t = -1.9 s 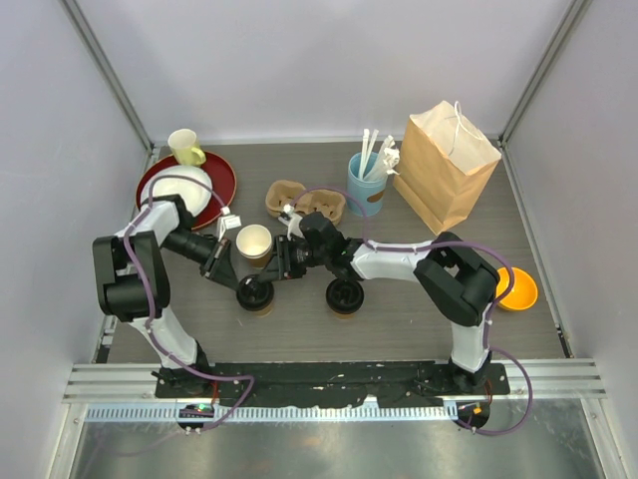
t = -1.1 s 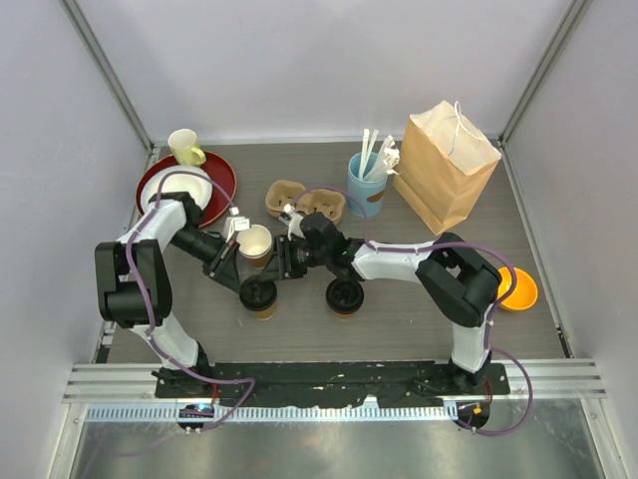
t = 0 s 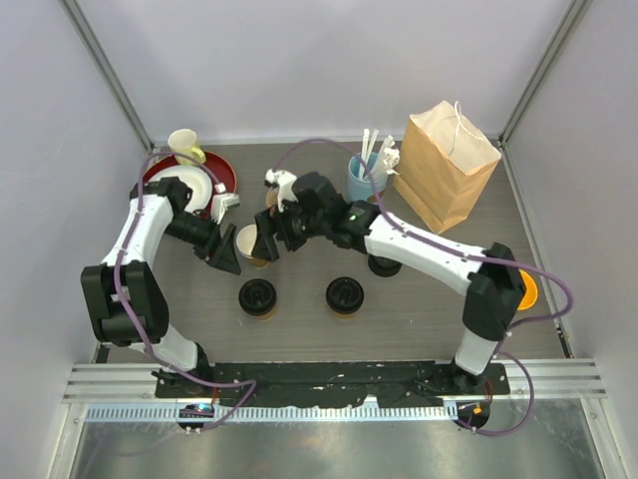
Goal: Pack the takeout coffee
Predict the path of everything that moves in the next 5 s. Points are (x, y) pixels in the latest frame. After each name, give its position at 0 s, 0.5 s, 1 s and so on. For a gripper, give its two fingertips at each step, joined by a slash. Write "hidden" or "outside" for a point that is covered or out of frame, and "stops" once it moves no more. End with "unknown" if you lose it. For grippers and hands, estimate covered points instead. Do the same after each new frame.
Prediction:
brown paper bag: (446, 166) (444, 167) (447, 168) (437, 142) (356, 145) (276, 218) (261, 217) (242, 220) (236, 225) (234, 222) (233, 215)
robot's left gripper: (231, 263)/(241, 271) (222, 257)/(237, 265) (222, 257)/(237, 265) (221, 257)/(236, 265) (196, 229)/(220, 240) (160, 161)/(200, 206) (190, 153)/(218, 205) (184, 153)/(213, 210) (199, 166)/(216, 205) (207, 190)/(208, 191) (195, 171)/(211, 203)
robot's right gripper: (255, 253)/(278, 237) (427, 140)/(468, 136) (448, 172)/(455, 170) (464, 146)/(465, 146) (346, 176)/(347, 175) (312, 221)/(312, 220) (295, 226)/(295, 225) (271, 234)/(271, 233) (268, 233)/(268, 232) (262, 229)/(262, 228) (262, 221)/(262, 220)

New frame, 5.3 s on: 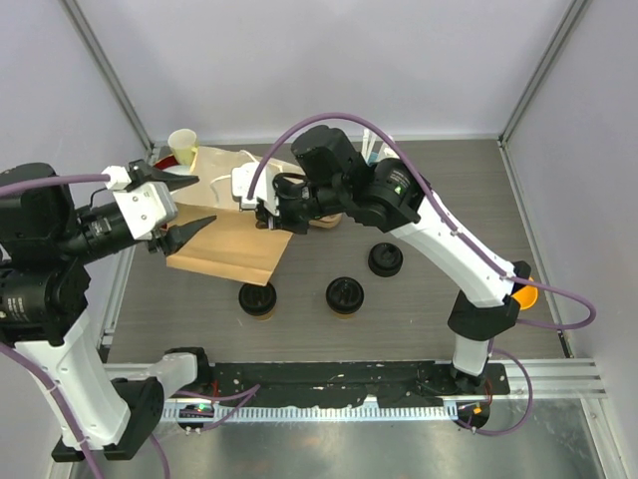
brown paper bag: (231, 214) (225, 221) (233, 209) (208, 226) (175, 232) (176, 226) (179, 228) (190, 232) (219, 236) stops
coffee cup with black lid: (345, 297) (345, 297) (345, 297) (345, 297) (345, 297) (345, 297) (344, 298) (346, 295) (355, 284) (367, 271) (388, 254)
black plastic lid: (385, 259) (385, 259) (385, 259) (385, 259) (385, 259) hidden (385, 259) (385, 259) hidden (388, 258) (402, 243)
robot's left gripper: (201, 178)/(218, 212) (214, 188)/(226, 217) (222, 208)/(223, 210) (204, 205)/(204, 206) (180, 191)/(180, 191) (176, 189)/(176, 189) (182, 189)/(182, 189) (190, 192)/(190, 192) (214, 201)/(214, 201) stops
robot's right gripper: (258, 225)/(257, 224) (256, 230)/(256, 229) (258, 225)/(258, 223) (262, 233)/(273, 193) (309, 266)/(326, 237) (327, 305)/(335, 287) (336, 314)/(340, 300) (341, 306)/(343, 301) (350, 291)/(351, 289) (361, 275)/(362, 273) (381, 256)/(382, 255)

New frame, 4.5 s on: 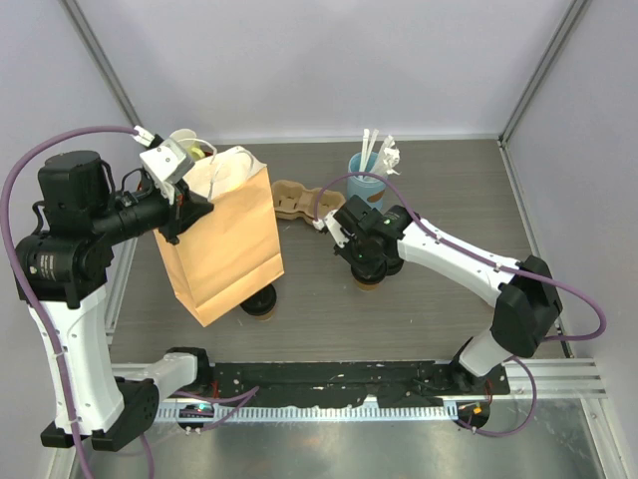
brown paper bag: (219, 237) (218, 237) (222, 239) (229, 235) (237, 231) (243, 223) (257, 212) (310, 218) (344, 244) (341, 257) (340, 256)
coffee cup with black lid: (368, 269) (390, 253) (402, 241) (403, 241) (403, 241) (403, 241) (403, 241) (403, 241) (403, 241) hidden (403, 241)
black plastic lid: (388, 258) (404, 242) (414, 227) (414, 227) (414, 227) (414, 227) hidden hidden hidden (414, 227) hidden
robot's left gripper: (213, 204)/(213, 204) (214, 206)/(214, 206) (216, 208)/(217, 209) (217, 211)/(217, 211) (221, 211)/(221, 211) (231, 213)/(231, 213) (232, 212)/(232, 212) (213, 186)/(237, 226) (197, 181)/(231, 205) stops
robot's right gripper: (361, 274)/(363, 273) (382, 255)/(384, 253) (395, 240)/(397, 238) (385, 238)/(398, 229) (365, 214)/(382, 195) (280, 214)/(284, 167) (258, 213)/(258, 212) (324, 217)/(324, 216) (340, 252)/(341, 251) (328, 262)/(336, 251) (326, 247)/(350, 216)

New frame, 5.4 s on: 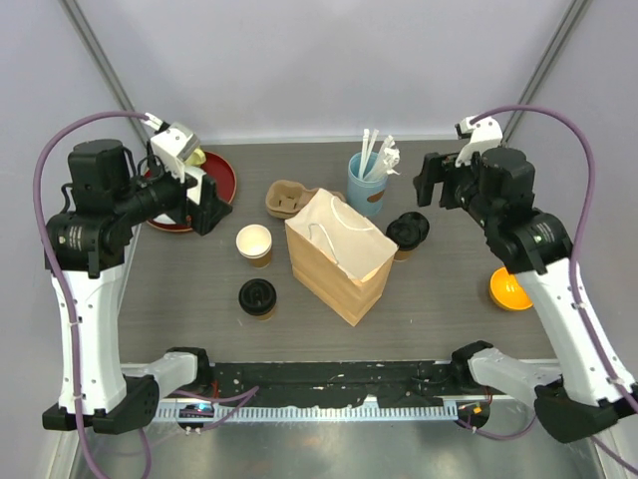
cardboard cup carrier: (305, 203) (305, 203) (305, 203) (305, 203) (305, 203) (305, 203) (305, 203) (305, 203) (305, 203) (303, 198) (298, 185)
robot's left gripper: (198, 181)/(232, 205) (199, 184)/(232, 208) (200, 184)/(233, 208) (200, 184)/(233, 208) (203, 190)/(235, 209) (216, 181)/(245, 192) (239, 178)/(257, 183) (261, 182)/(275, 183) (269, 190)/(275, 190) (273, 188)/(274, 188) (275, 170)/(275, 170)
robot's right gripper: (414, 180)/(451, 174) (422, 218)/(422, 218) (410, 236)/(411, 236) (412, 216)/(412, 216) (376, 179)/(390, 171) (367, 232)/(391, 209) (369, 231)/(395, 210) (373, 230)/(400, 209) stops

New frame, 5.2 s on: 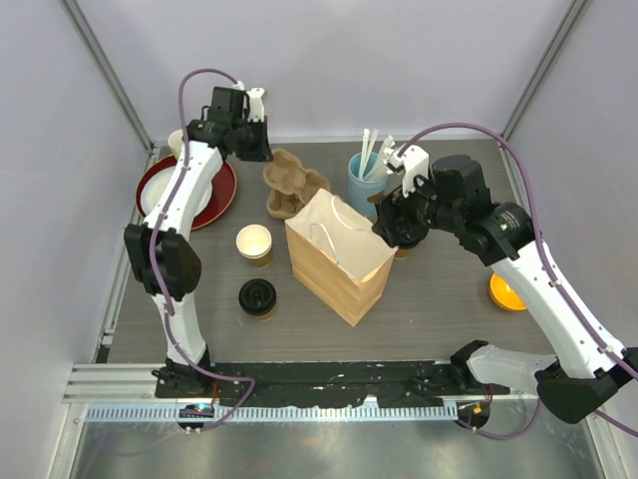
cardboard cup carrier: (296, 179) (271, 149) (251, 132) (262, 163) (272, 173) (279, 180) (278, 182) (332, 178) (380, 195) (341, 225) (360, 216)
robot's left gripper: (271, 157)/(272, 157) (255, 131)/(255, 131) (202, 112)/(202, 112) (219, 146)/(219, 146) (226, 151)/(227, 151) (233, 157)/(234, 157) (234, 158)/(235, 158) (220, 137)/(252, 161) (277, 214)/(286, 239) (301, 237)/(297, 272) (316, 246)/(309, 279)
robot's right gripper: (374, 228)/(402, 206) (372, 213)/(398, 182) (297, 172)/(316, 120) (296, 201)/(278, 157) (300, 193)/(275, 176) (293, 191)/(269, 179) (289, 188)/(278, 182) (322, 184)/(317, 175) (402, 224)/(405, 211) (348, 228)/(346, 217) (363, 217)/(363, 206)

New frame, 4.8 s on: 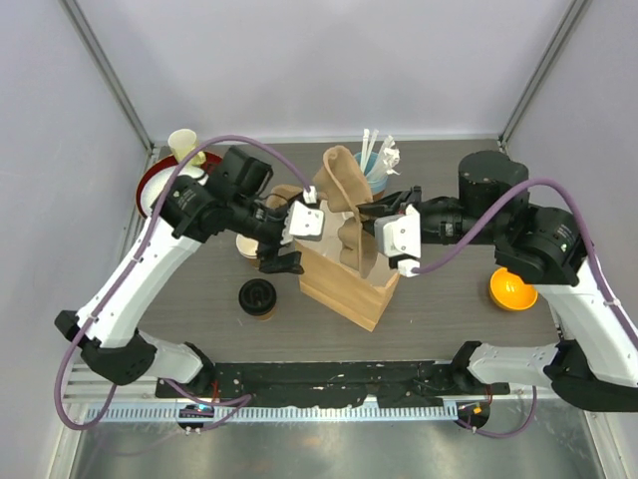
brown paper bag: (348, 264) (349, 266) (346, 272) (350, 288) (349, 301) (346, 311) (345, 316) (359, 298) (363, 300) stops
cardboard cup carrier: (351, 211) (375, 226) (365, 233) (357, 246) (358, 266) (362, 289) (364, 305) stops
robot's left gripper: (311, 236)/(304, 272) (321, 256)/(316, 279) (308, 268)/(308, 268) (314, 269)/(314, 269) (310, 276)/(310, 276) (304, 281)/(304, 282) (299, 290)/(299, 291) (307, 279)/(307, 279) (311, 291)/(311, 291) (320, 272)/(308, 297) (303, 243)/(301, 285)
robot's right gripper: (355, 219)/(355, 207) (376, 234)/(376, 223) (365, 242)/(364, 232) (360, 255)/(359, 246) (362, 278)/(358, 271) (364, 293)/(360, 286) (351, 304)/(347, 298) (361, 298)/(357, 292) (361, 296)/(357, 290) (363, 298)/(359, 292) (364, 303)/(361, 297)

